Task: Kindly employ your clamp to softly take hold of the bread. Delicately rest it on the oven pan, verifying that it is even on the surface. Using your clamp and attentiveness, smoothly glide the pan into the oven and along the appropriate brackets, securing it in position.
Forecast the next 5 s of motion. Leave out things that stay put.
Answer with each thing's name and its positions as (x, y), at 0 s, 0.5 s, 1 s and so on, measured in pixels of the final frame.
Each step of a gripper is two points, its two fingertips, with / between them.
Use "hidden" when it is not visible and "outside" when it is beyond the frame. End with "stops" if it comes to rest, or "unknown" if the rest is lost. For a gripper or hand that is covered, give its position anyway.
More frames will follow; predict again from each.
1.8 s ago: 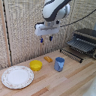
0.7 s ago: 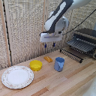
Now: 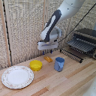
orange bread piece: (48, 59) (48, 59) (48, 59) (48, 57) (51, 48) (57, 38) (66, 29) (75, 25) (79, 28) (78, 32) (77, 36)
gripper: (52, 53)/(45, 54) (53, 58)/(46, 60) (53, 60)/(47, 61) (51, 58)/(47, 58) (54, 48)/(49, 49) (60, 39)/(55, 39) (70, 29)/(64, 30) (79, 24)/(73, 25) (83, 28)/(78, 28) (82, 33)/(77, 33) (81, 37)/(76, 37)

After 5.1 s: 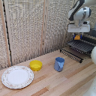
orange bread piece: (77, 37) (78, 39) (78, 42) (78, 44) stops
gripper: (82, 38)/(77, 38) (83, 41)/(78, 41) (83, 40)/(78, 40) (84, 40)/(76, 40) (86, 31)/(77, 32) (87, 21)/(77, 22) (82, 19)/(73, 19) (79, 18)/(69, 19) (78, 18)/(69, 19) (79, 18)/(70, 21) (83, 18)/(74, 23)

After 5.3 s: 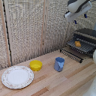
orange bread piece: (78, 44) (78, 44) (78, 44) (78, 44) (78, 44) hidden hidden hidden hidden hidden (80, 42)
gray ridged oven pan: (81, 45) (81, 45) (81, 45) (81, 45) (81, 45) (81, 45) (81, 45) (81, 45) (81, 45) (83, 44) (84, 43)
gripper: (86, 17)/(77, 23) (82, 22)/(74, 28) (76, 28)/(70, 34) (72, 34)/(68, 40) (71, 39)/(68, 46) (73, 44)/(70, 51) (75, 44)/(72, 50) (76, 45)/(74, 51) (76, 47)/(75, 49) (77, 46)/(77, 48) (78, 43)/(77, 46)

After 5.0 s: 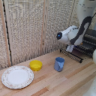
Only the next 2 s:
orange bread piece: (80, 42) (82, 42) (84, 41) hidden (85, 41)
gray ridged oven pan: (84, 43) (86, 43) (87, 42) (88, 42) (88, 42)
gripper: (78, 43)/(77, 46) (79, 44)/(79, 46) (84, 43)/(83, 45) (83, 43)/(82, 45) (79, 41)/(76, 47)

